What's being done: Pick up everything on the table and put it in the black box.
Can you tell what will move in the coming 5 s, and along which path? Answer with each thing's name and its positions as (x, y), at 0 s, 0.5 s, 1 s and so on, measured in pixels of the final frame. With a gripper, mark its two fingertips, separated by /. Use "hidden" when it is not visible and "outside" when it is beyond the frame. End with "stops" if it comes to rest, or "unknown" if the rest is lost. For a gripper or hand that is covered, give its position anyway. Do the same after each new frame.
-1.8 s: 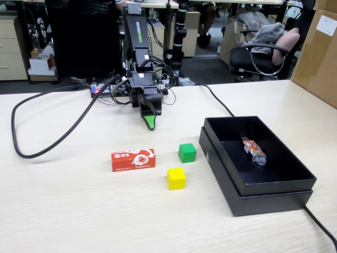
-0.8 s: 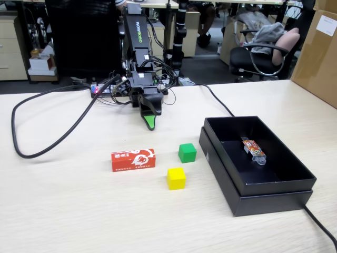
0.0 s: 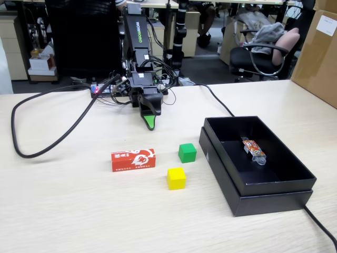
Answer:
green cube: (187, 153) (187, 153) (187, 153) (187, 153) (187, 150) (186, 136) (198, 103) (221, 108) (230, 133) (234, 142) (237, 150)
black robot gripper: (151, 130)/(158, 114) (170, 101)/(178, 89) (177, 128)/(188, 133) (181, 144)/(194, 154) (182, 149)/(194, 160) (182, 137)/(190, 145) (194, 109)/(203, 110) (216, 115)/(228, 113) (209, 130)/(222, 131) (187, 126)/(200, 127) (165, 121)/(178, 124)

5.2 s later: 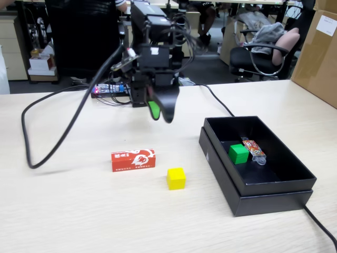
small red and white carton: (133, 160) (133, 160) (133, 160) (139, 151) (173, 116) (201, 100) (220, 113) (235, 125) (232, 133) (229, 141) (227, 148)
black robot gripper: (156, 120)/(169, 122) (136, 138)/(143, 150) (129, 152)/(131, 167) (132, 151)/(132, 161) (164, 118)/(169, 125) (190, 104)/(199, 109) (209, 116)/(220, 122) (220, 128)/(232, 134) (199, 136)/(210, 142) (177, 143)/(188, 150) (161, 152)/(171, 160)

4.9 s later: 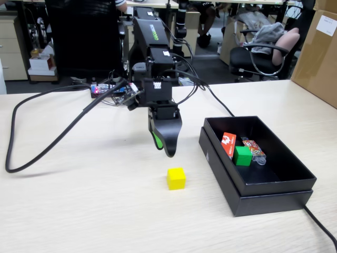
yellow cube: (176, 179) (176, 179) (176, 179) (176, 175) (187, 113) (237, 92) (231, 123) (228, 135) stops
black robot gripper: (160, 149)/(171, 157) (164, 165)/(175, 175) (168, 177)/(178, 189) (169, 177)/(177, 185) (180, 118)/(191, 121) (230, 100)/(245, 99) (224, 123)/(238, 127) (210, 120)/(228, 119) (171, 117)/(186, 111) (149, 124)/(159, 116) (147, 128)/(156, 118)

